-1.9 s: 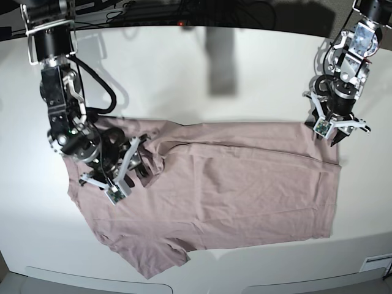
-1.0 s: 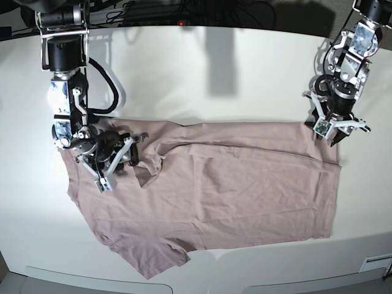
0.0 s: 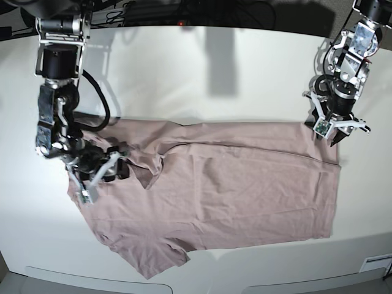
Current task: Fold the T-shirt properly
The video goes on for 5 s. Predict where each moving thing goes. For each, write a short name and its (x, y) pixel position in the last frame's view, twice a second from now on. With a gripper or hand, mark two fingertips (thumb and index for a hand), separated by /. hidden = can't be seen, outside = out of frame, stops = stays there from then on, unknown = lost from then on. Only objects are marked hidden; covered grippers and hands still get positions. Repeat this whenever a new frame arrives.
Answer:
pink T-shirt: (198, 188) (198, 188) (198, 188) (198, 188) (198, 188) (202, 184) (202, 184) (202, 184) (202, 184) (202, 184) (205, 179)
robot's left gripper: (326, 141)/(316, 134) (326, 141)/(316, 134) (326, 141)/(316, 134) (326, 141)/(316, 134) (326, 140)/(316, 133) (347, 142)/(338, 134) (354, 159)/(344, 154) (305, 148)/(293, 143) (321, 140)/(310, 137) (309, 138)/(298, 135) (308, 123)/(297, 120)
robot's right gripper: (130, 179)/(118, 183) (128, 158)/(116, 163) (132, 176)/(120, 178) (138, 222)/(126, 224) (130, 209)/(118, 214) (103, 187)/(92, 190) (107, 190)/(95, 193) (110, 166)/(98, 170) (112, 153)/(101, 156) (111, 145)/(100, 148) (114, 128)/(103, 131)

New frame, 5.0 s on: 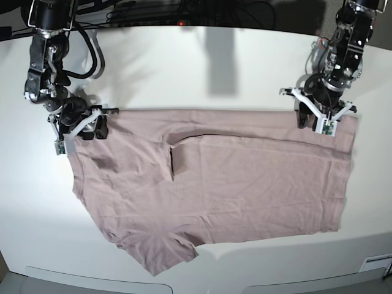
pink T-shirt: (205, 179) (205, 177) (207, 173) (207, 162) (211, 147) (214, 139) (214, 139) (212, 136) (211, 131) (211, 125) (211, 120)
robot's left gripper: (308, 123)/(297, 120) (309, 119)/(298, 115) (311, 112)/(300, 107) (310, 100)/(298, 95) (319, 74)/(307, 69) (321, 68)/(310, 63) (321, 68)/(310, 63) (321, 68)/(309, 62) (323, 60)/(312, 55) (323, 55)/(312, 49) (323, 50)/(312, 43)
robot's right gripper: (114, 128)/(103, 131) (107, 114)/(95, 119) (108, 109)/(97, 113) (104, 78)/(93, 85) (97, 57)/(85, 63) (97, 55)/(85, 63) (96, 93)/(84, 99) (98, 64)/(86, 69) (97, 52)/(85, 58) (93, 41)/(80, 48) (89, 50)/(76, 57)

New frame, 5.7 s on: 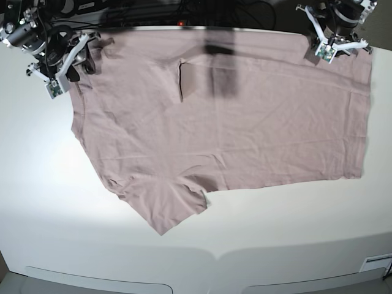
pink T-shirt: (211, 115) (211, 115) (211, 115) (211, 115) (211, 115) (211, 115) (211, 115) (211, 115) (211, 117) (211, 120) (213, 123)
robot's left gripper: (324, 55)/(313, 47) (335, 77)/(325, 68) (309, 63)/(303, 52) (299, 72)/(291, 62) (304, 86)/(296, 76) (309, 85)/(302, 75) (309, 85)/(302, 75) (314, 87)/(306, 77) (331, 91)/(323, 82) (331, 90)/(323, 81) (333, 78)/(326, 69)
robot's right gripper: (92, 68)/(79, 75) (92, 78)/(79, 85) (99, 102)/(85, 109) (119, 95)/(107, 103) (184, 44)/(175, 56) (194, 37)/(187, 51) (197, 81)/(188, 95) (221, 67)/(213, 82) (231, 54)/(228, 70) (233, 85)/(229, 101) (241, 70)/(238, 86)

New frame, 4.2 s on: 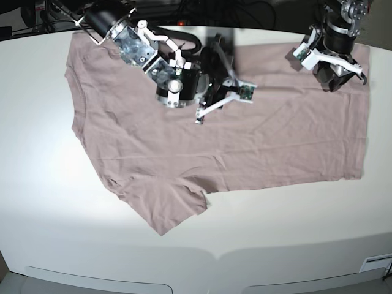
pink T-shirt: (211, 119) (211, 121) (215, 123) (219, 125) (220, 123) (222, 121) (225, 119) stops
human hand: outside outside outside outside outside outside outside outside outside (10, 190)/(1, 201) (16, 194)/(2, 169)
robot's left gripper: (331, 91)/(323, 81) (323, 80)/(315, 71) (337, 77)/(330, 68) (338, 77)/(332, 68) (339, 77)/(332, 68) (342, 79)/(335, 70) (348, 82)/(341, 74) (342, 129)/(331, 122) (347, 203)/(335, 197) (368, 196)/(358, 194) (352, 186)/(343, 183)
robot's right gripper: (229, 71)/(226, 87) (235, 79)/(231, 95) (241, 70)/(237, 86) (238, 115)/(232, 131) (265, 121)/(259, 138) (182, 136)/(168, 148) (162, 140)/(148, 151) (162, 146)/(148, 157) (157, 155)/(143, 164) (149, 155)/(135, 164) (159, 152)/(145, 161)

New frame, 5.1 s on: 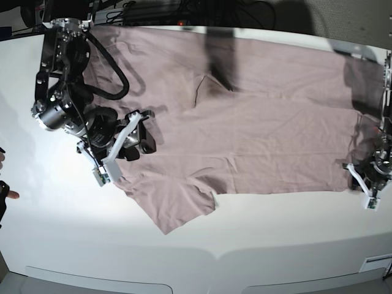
pink T-shirt: (225, 119) (225, 119) (225, 119) (225, 119) (225, 119) (224, 118) (219, 111) stops
human hand: (18, 196)/(3, 158) outside outside outside outside outside outside outside outside (18, 161)/(2, 157) (15, 154)/(1, 149)
robot's left gripper: (361, 190)/(351, 187) (347, 192)/(337, 188) (329, 147)/(317, 140) (351, 102)/(340, 95) (338, 83)/(327, 76) (341, 81)/(331, 74) (336, 73)/(324, 66) (340, 87)/(329, 80) (346, 141)/(334, 134) (373, 165)/(363, 162) (365, 163)/(356, 163)
robot's right gripper: (158, 152)/(145, 161) (154, 133)/(141, 142) (156, 78)/(143, 87) (153, 73)/(141, 82) (156, 62)/(144, 70) (131, 64)/(119, 72) (116, 65)/(105, 72) (122, 66)/(111, 72) (134, 92)/(122, 103) (139, 105)/(127, 116) (140, 105)/(128, 116)

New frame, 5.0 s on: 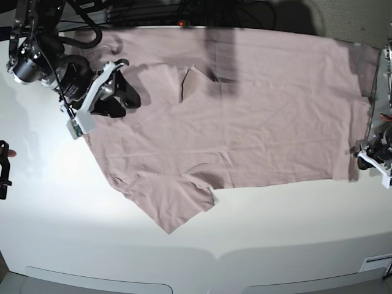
pink T-shirt: (218, 111) (218, 111) (218, 111) (218, 111) (218, 111) (218, 111) (218, 111) (218, 111) (218, 111) (217, 112) (215, 127)
human hand: (15, 154)/(1, 149) (10, 178)/(1, 174) (4, 173)/(0, 171) outside (6, 157)/(0, 155) (4, 161)/(0, 160) outside outside outside outside outside
robot's left gripper: (365, 163)/(356, 163) (363, 176)/(354, 176) (354, 177)/(345, 177) (340, 169)/(340, 169) (347, 169)/(347, 169) (347, 172)/(347, 172) (341, 177)/(341, 177) (341, 177)/(341, 177) (342, 177)/(341, 177) (342, 177)/(341, 177) (343, 201)/(342, 201)
robot's right gripper: (140, 105)/(128, 116) (140, 105)/(128, 116) (140, 105)/(128, 116) (140, 104)/(128, 115) (136, 119)/(123, 130) (119, 174)/(106, 178) (117, 186)/(98, 189) (122, 179)/(104, 179) (143, 169)/(125, 176) (119, 171)/(119, 171) (109, 197)/(109, 197)

